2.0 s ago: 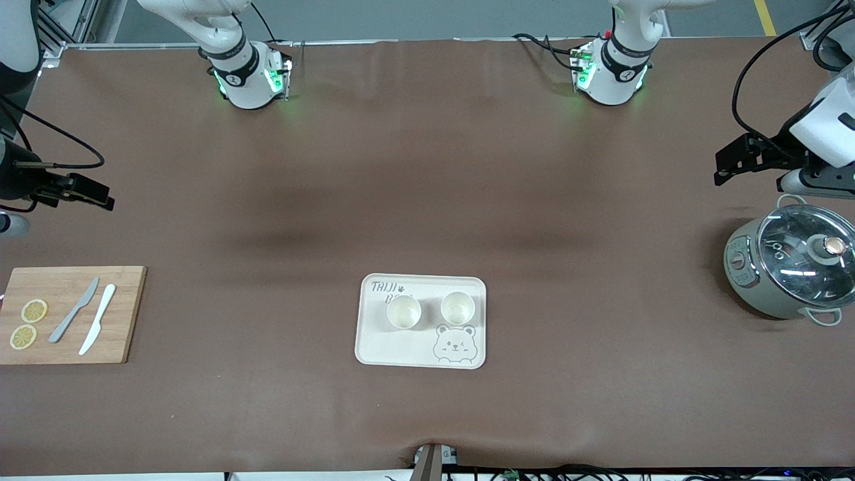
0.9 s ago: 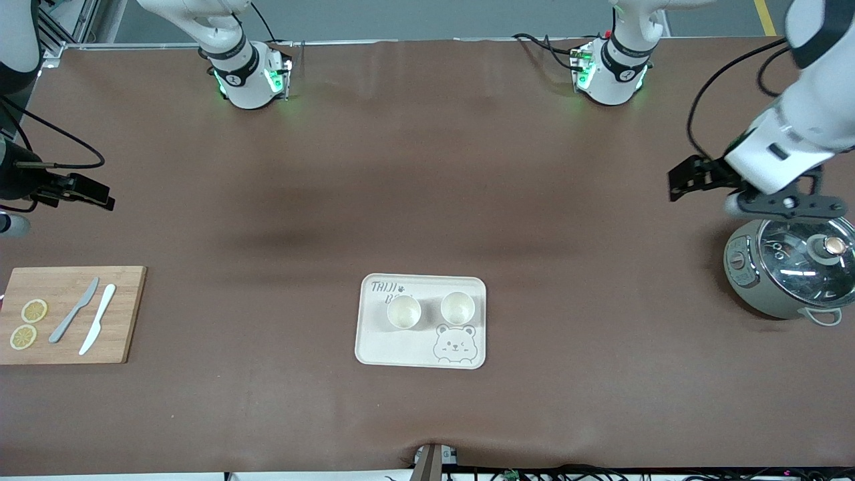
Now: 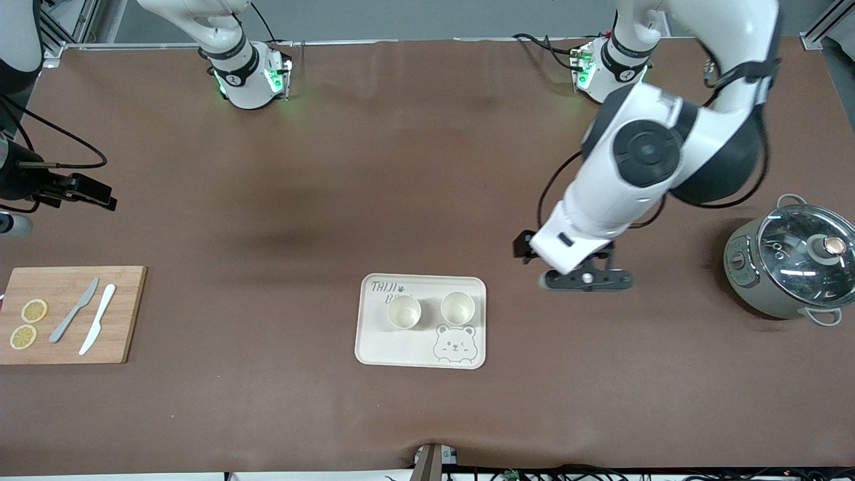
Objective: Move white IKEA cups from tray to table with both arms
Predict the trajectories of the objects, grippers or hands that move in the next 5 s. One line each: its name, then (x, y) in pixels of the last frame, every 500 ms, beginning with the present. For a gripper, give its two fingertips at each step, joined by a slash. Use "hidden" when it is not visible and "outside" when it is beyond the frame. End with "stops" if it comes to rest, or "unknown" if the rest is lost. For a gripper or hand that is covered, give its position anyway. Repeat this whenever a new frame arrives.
white cup: (457, 309) (457, 309) (457, 309) (457, 309) (457, 309) (457, 309) (457, 309) (457, 309) (471, 309) (510, 297) (561, 277)
robot's left gripper: (528, 259)/(576, 260) (485, 273)/(529, 276) (465, 294)/(507, 297) (457, 308)/(495, 312) (454, 308)/(492, 313) (453, 310)/(491, 315) (461, 315)/(478, 317) (468, 317)/(469, 317) (480, 313)/(482, 313) (521, 305)/(523, 305) (583, 273)/(585, 274)
robot's right gripper: (63, 203)/(113, 206) (75, 203)/(126, 207) (111, 201)/(160, 207) (139, 199)/(185, 208) (214, 218)/(257, 230) (291, 252)/(330, 266) (340, 278)/(376, 294) (348, 296)/(383, 311) (359, 303)/(392, 316) (368, 301)/(401, 313) (371, 303)/(404, 314)

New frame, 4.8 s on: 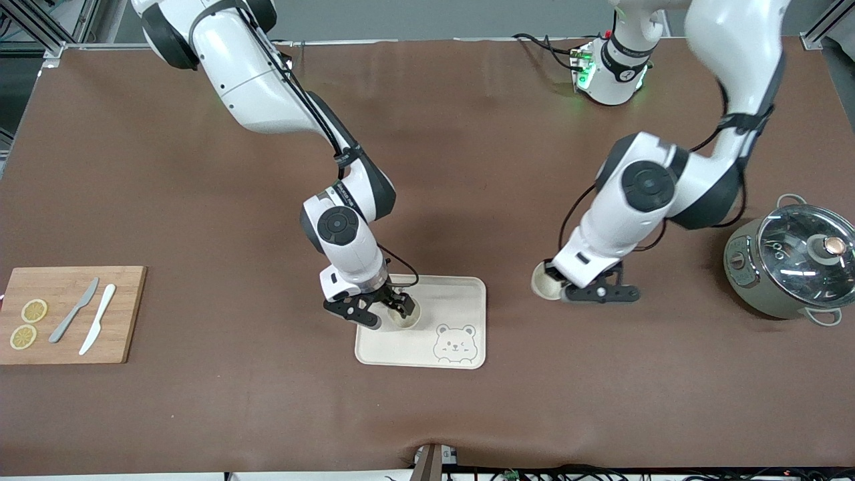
white cup: (403, 313) (403, 313) (403, 313) (403, 313) (400, 313) (398, 314) (394, 311) (347, 302) (295, 281) (248, 272) (221, 275)
white cup: (549, 281) (583, 271) (616, 261) (649, 251) (667, 252) (671, 255) (668, 257) (660, 264) (652, 270) (645, 275) (641, 279)
robot's left gripper: (561, 284)/(563, 284) (614, 261)/(615, 261) (640, 258)/(641, 258) (663, 258)/(665, 258) (684, 259)/(686, 259) (686, 261)/(687, 261) (683, 263)/(684, 264) (672, 271)/(674, 271) (665, 277)/(666, 277) (656, 281)/(657, 281) (651, 285)/(653, 286)
robot's right gripper: (371, 303)/(404, 314) (372, 304)/(404, 315) (379, 308)/(402, 315) (384, 310)/(398, 315) (390, 313)/(391, 313) (389, 314)/(390, 315) (383, 311)/(384, 312) (336, 299)/(337, 299) (281, 281)/(282, 282) (231, 273)/(233, 273) (188, 278)/(189, 278)

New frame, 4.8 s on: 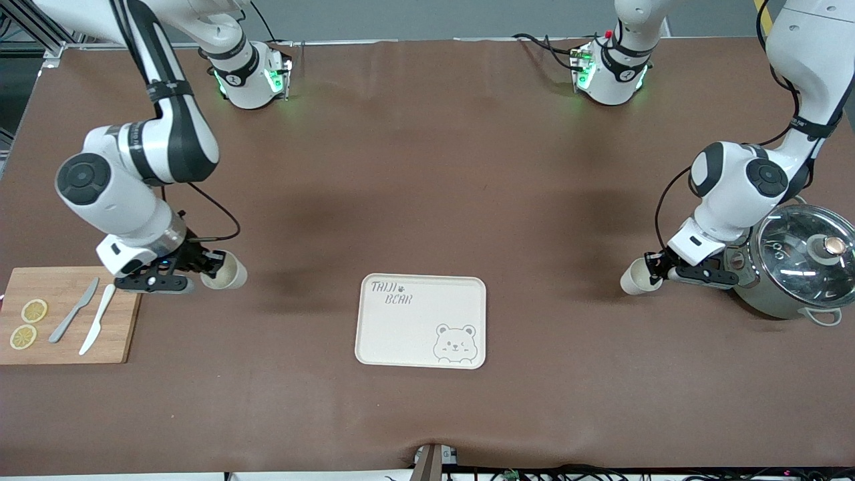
white cup: (224, 271) (217, 278) (209, 285) (202, 292) (207, 296) stops
robot's left gripper: (653, 283)/(654, 283) (650, 287)/(651, 287) (651, 289)/(652, 289) (649, 289)/(655, 290) (640, 287)/(672, 291) (644, 289)/(681, 294) (662, 292)/(702, 295) (667, 285)/(711, 288) (686, 267)/(735, 269) (715, 256)/(769, 256) (724, 239)/(781, 239)
robot's right gripper: (210, 274)/(211, 274) (168, 279)/(170, 279) (181, 291)/(183, 291) (190, 297)/(191, 297) (195, 300)/(196, 300) (198, 302)/(200, 302) (197, 303)/(203, 302) (183, 303)/(214, 299) (179, 303)/(215, 299) (172, 301)/(208, 297) (126, 290)/(165, 284)

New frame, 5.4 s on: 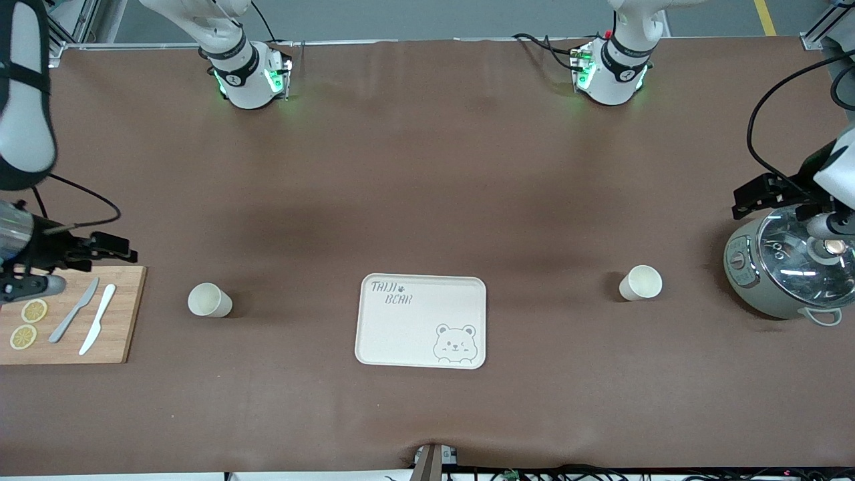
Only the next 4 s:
robot's left gripper: (736, 215)/(794, 216) (735, 192)/(796, 195) (730, 177)/(791, 182) (729, 173)/(792, 178) (730, 172)/(793, 177) (734, 154)/(797, 156) (736, 139)/(800, 141) stops
robot's right gripper: (93, 267)/(135, 258) (60, 243)/(107, 236) (46, 220)/(96, 215) stops

